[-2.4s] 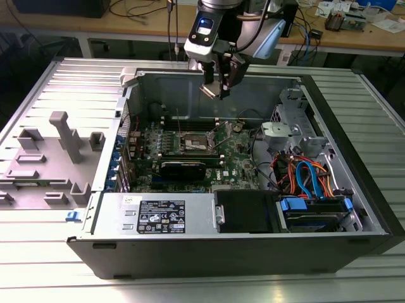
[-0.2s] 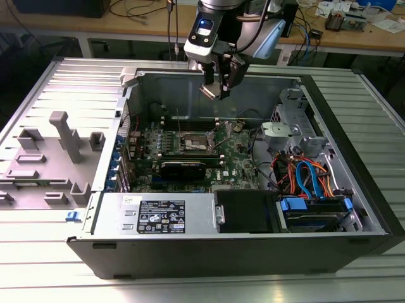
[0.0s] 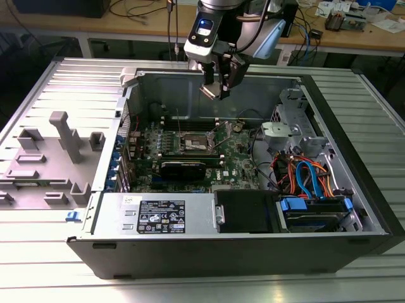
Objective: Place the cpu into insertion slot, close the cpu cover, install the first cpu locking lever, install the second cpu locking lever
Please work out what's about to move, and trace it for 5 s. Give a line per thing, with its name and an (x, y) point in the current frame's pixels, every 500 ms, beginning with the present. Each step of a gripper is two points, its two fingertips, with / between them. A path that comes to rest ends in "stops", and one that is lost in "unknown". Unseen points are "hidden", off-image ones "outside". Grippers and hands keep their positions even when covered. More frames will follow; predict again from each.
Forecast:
gripper: (222, 96)/(209, 85) (222, 97)/(209, 85) (222, 97)/(209, 86) (219, 98)/(207, 86) (215, 98)/(203, 86) stops

